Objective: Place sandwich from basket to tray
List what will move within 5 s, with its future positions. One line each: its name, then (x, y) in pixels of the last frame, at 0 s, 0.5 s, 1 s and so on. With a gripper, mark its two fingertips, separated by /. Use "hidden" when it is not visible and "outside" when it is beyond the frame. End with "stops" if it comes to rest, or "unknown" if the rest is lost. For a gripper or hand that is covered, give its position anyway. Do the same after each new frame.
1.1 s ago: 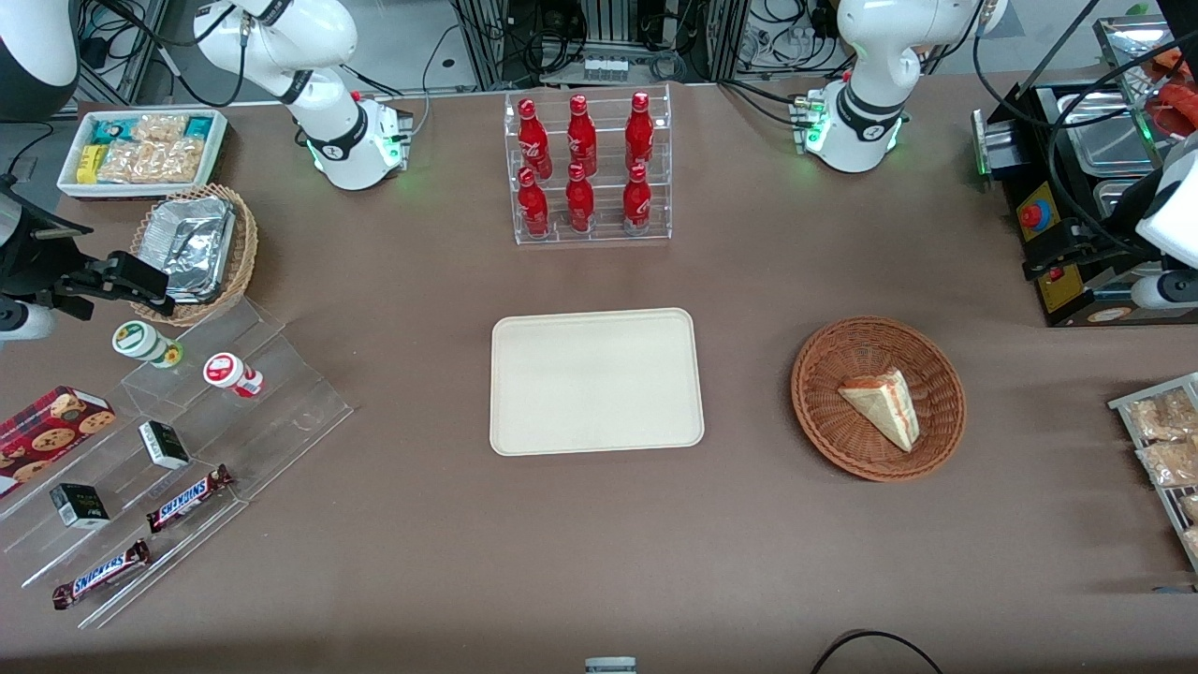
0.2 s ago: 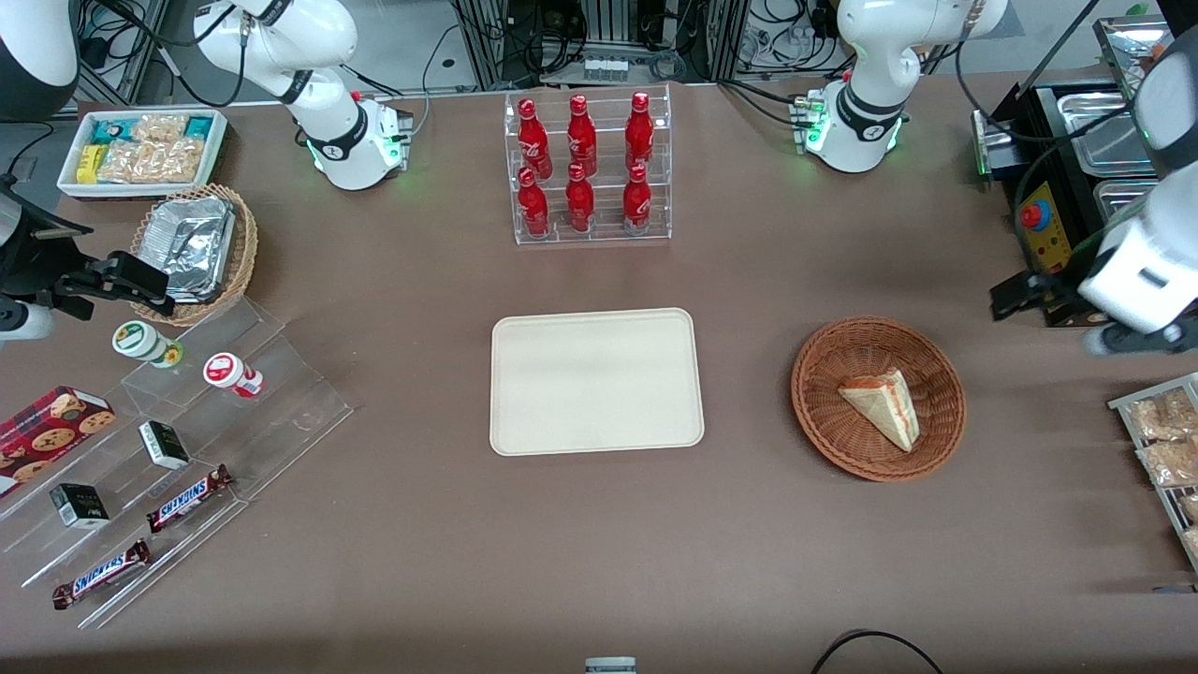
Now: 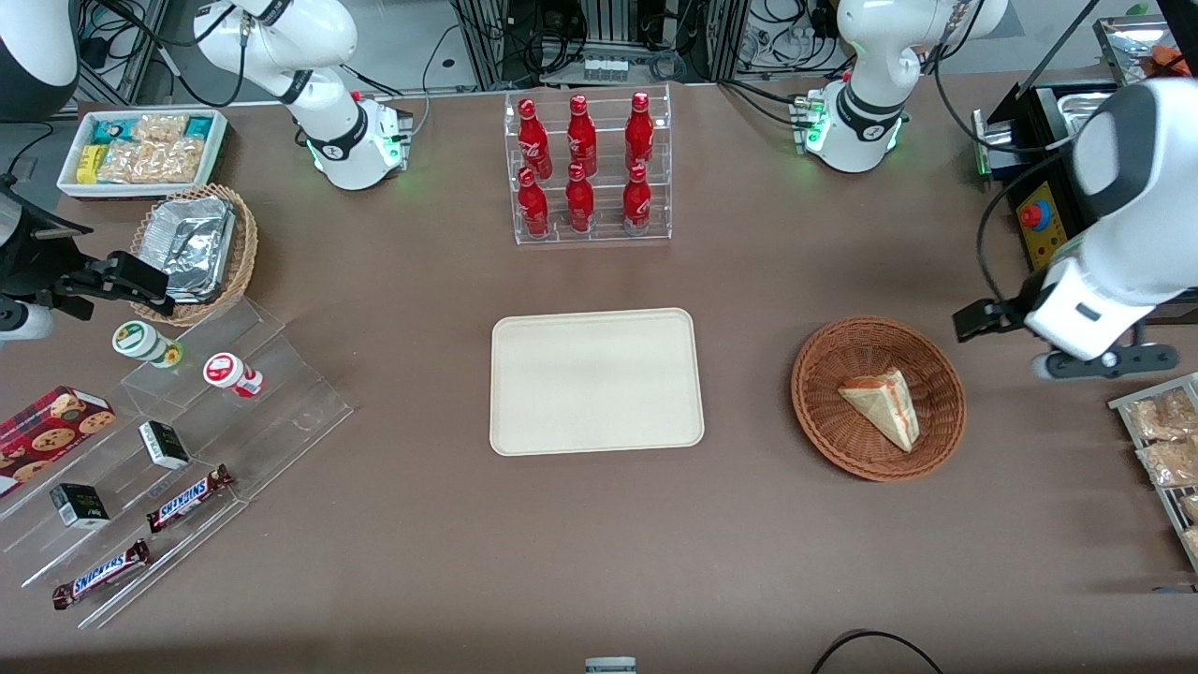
triangular sandwich: (884, 406) (884, 406) (884, 406) (884, 406) (884, 406) (872, 397) (845, 377) (742, 369) (661, 368) (609, 365) (593, 364)
gripper: (963, 335)/(1031, 329) (921, 374)/(975, 355) (885, 398)/(930, 374) (872, 404)/(914, 379) (870, 408)/(896, 392) (882, 401)/(893, 393) (845, 364)/(859, 358) (733, 346)/(748, 344) (638, 345)/(650, 344) (598, 346)/(610, 346) (586, 348)/(597, 349)

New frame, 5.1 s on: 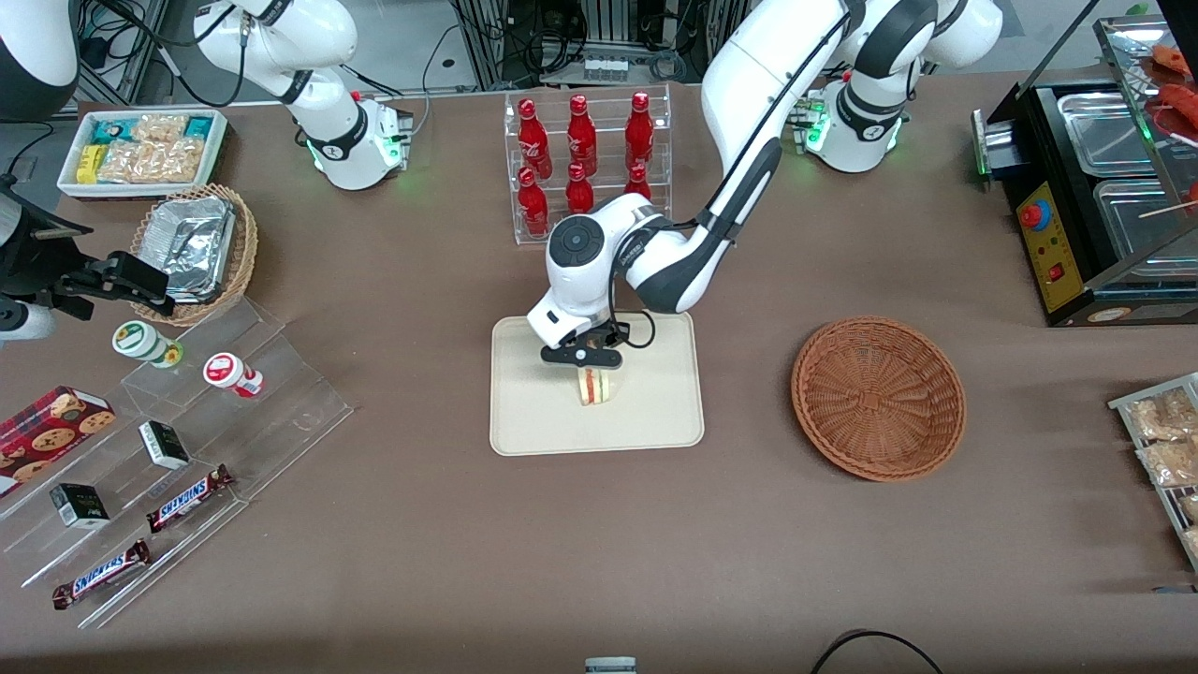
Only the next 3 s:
gripper: (587, 349)/(598, 349) (573, 345)/(607, 348) (585, 349)/(640, 348) (716, 359)/(780, 344) (882, 351)/(953, 338) (1005, 309)/(1081, 300) (1002, 283)/(1078, 276)

